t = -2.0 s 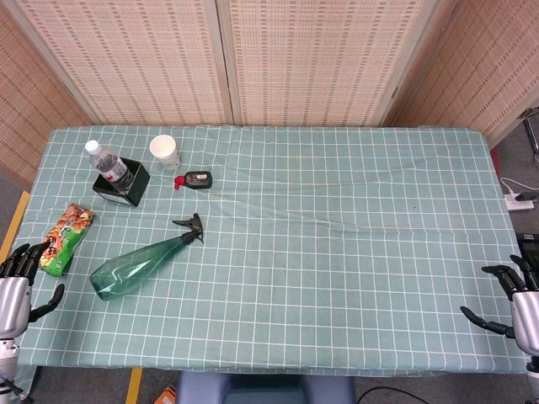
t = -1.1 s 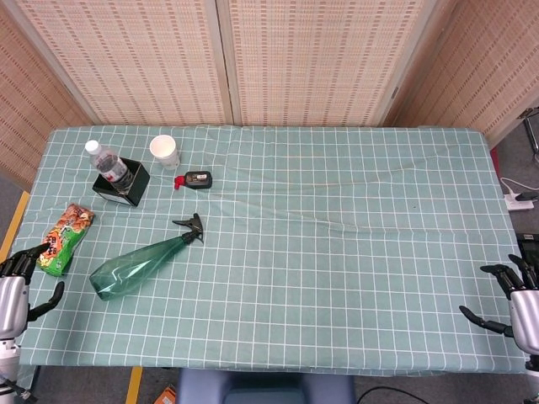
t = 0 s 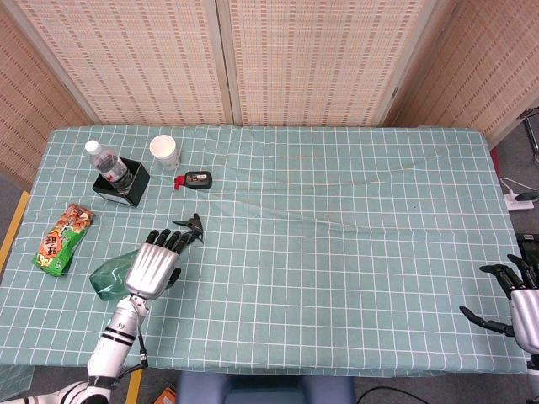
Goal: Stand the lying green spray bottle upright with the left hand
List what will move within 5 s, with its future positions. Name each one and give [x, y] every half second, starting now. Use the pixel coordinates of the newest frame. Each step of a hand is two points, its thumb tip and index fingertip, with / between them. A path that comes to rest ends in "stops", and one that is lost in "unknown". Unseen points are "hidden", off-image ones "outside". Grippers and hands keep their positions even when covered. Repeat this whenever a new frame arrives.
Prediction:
left robot hand: [179, 269]/[190, 233] [178, 258]/[184, 223] [174, 257]/[170, 222] [187, 251]/[178, 213] [186, 250]/[173, 212] [184, 253]/[172, 216] [182, 250]/[174, 214] [182, 250]/[175, 220] [184, 249]/[177, 220] [183, 249]/[176, 221] [181, 249]/[173, 223]

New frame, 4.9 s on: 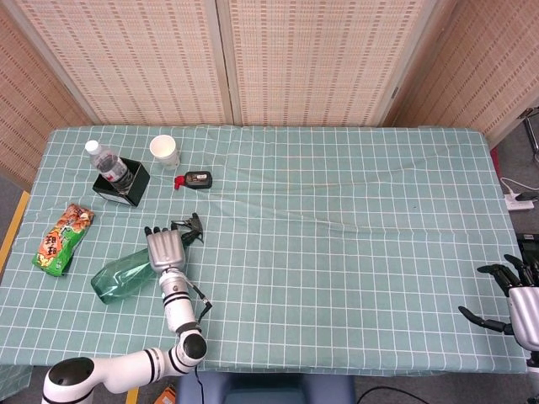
green spray bottle: [144, 264] [144, 267] [161, 247] [169, 215] [167, 205] [139, 199] [126, 205] [118, 214] [113, 222] [112, 228] [109, 233]
left robot hand: [182, 249]/[174, 222] [179, 247]/[171, 226] [196, 233]/[187, 207] [185, 194]/[174, 178] [165, 183]/[150, 166] [128, 185]/[118, 164] [118, 195]/[107, 174] [111, 205]/[99, 185] [102, 208]/[90, 191] [100, 212]/[87, 196] [97, 216]/[84, 202]

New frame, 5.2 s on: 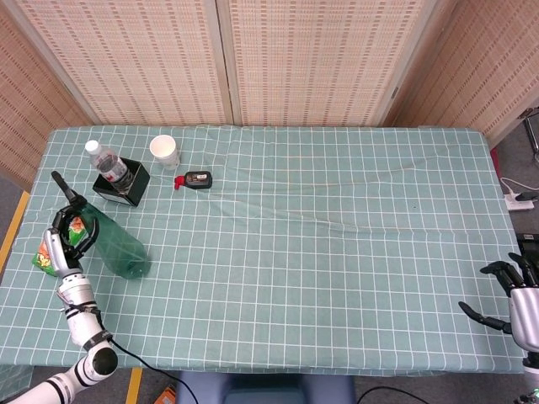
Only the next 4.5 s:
green spray bottle: [109, 236] [136, 218] [144, 213] [137, 219] [136, 227] [135, 233] [134, 238] stops
left robot hand: [95, 218]/[83, 205] [125, 200]/[115, 180] [133, 194]/[123, 176] [126, 203]/[111, 185] [128, 211]/[98, 183] [127, 216]/[84, 182] [121, 226]/[76, 190] [120, 241]/[73, 202] [86, 240]/[37, 203] [73, 255]/[50, 221]
right robot hand: [459, 302]/[480, 270] [458, 302]/[479, 270] [463, 301]/[485, 272] [458, 301]/[480, 272] [456, 301]/[477, 272] [456, 301]/[476, 274] [455, 302]/[474, 276] stops

